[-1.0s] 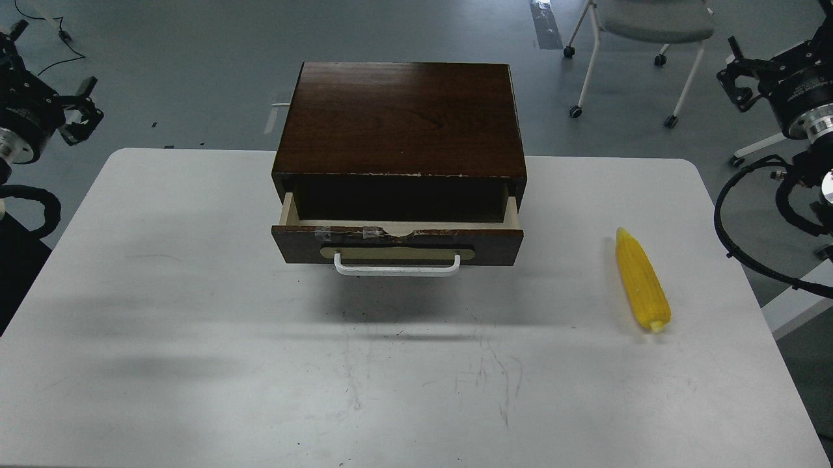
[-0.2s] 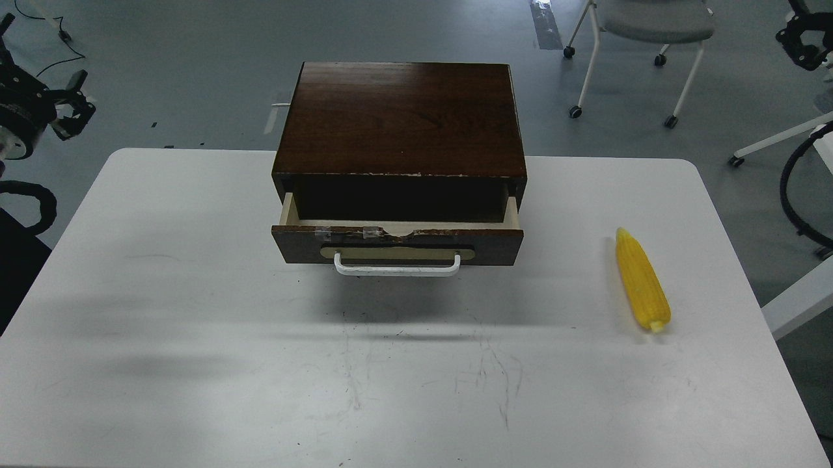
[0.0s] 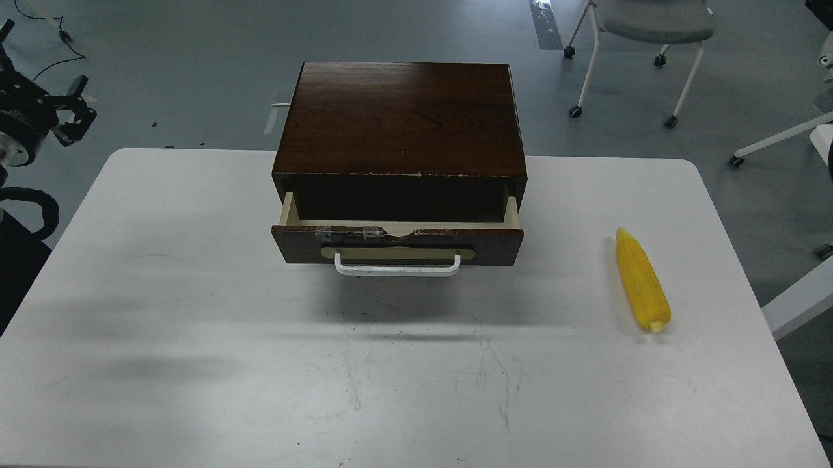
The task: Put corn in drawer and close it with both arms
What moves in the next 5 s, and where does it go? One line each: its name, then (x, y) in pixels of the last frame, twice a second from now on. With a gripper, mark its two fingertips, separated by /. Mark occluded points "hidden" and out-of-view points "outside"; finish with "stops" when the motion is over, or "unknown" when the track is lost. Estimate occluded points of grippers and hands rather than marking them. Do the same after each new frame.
yellow corn cob: (643, 281) (643, 281) (643, 281) (641, 281) (629, 240) (587, 89) (414, 135) (394, 190) (393, 207) (393, 221) (393, 221)
robot's left gripper: (1, 32)/(71, 79) (6, 43)/(76, 88) outside/(50, 75) outside/(43, 80) outside/(19, 82) outside/(2, 77) outside outside outside outside outside
robot's right gripper: outside (688, 46)/(735, 68) (645, 210)/(692, 216) (629, 261)/(663, 261) (628, 254)/(636, 254) (565, 55)/(569, 53) (398, 123)/(399, 119) (388, 212)/(391, 175) (385, 208)/(391, 161) (463, 4)/outside outside

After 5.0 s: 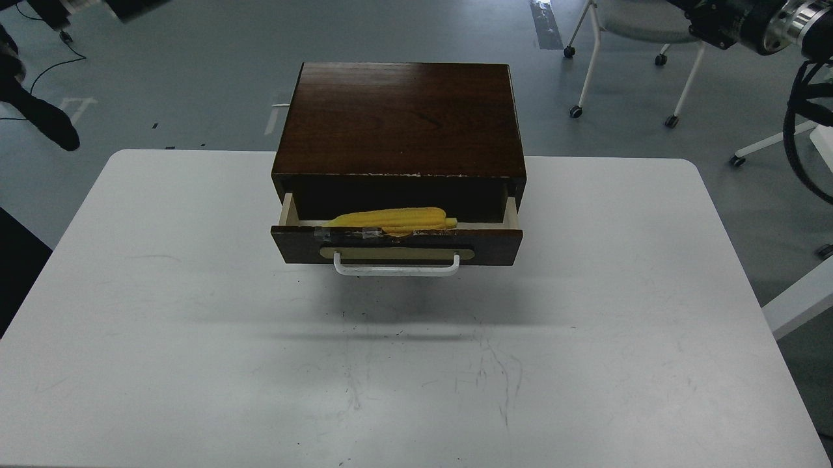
yellow corn cob: (393, 221) (393, 221) (393, 221) (393, 221) (393, 216) (393, 198) hidden hidden hidden hidden hidden
wooden drawer with white handle: (398, 231) (398, 231) (398, 231) (398, 231) (398, 227) (398, 208) (398, 196) stops
robot's left gripper: outside (457, 191)/(457, 191) (419, 288)/(419, 288) (386, 290)/(386, 290) (368, 263)/(368, 263) (346, 231)/(346, 231) (346, 217)/(346, 217) (374, 209)/(374, 208) outside outside/(63, 8) (86, 48)/(143, 93)
robot's right gripper: outside outside/(766, 16) outside/(768, 84) outside/(766, 88) outside/(782, 90) outside/(779, 93) outside/(782, 93) outside/(782, 91) outside/(774, 68) (829, 43)/(750, 74) (818, 58)/(741, 76)

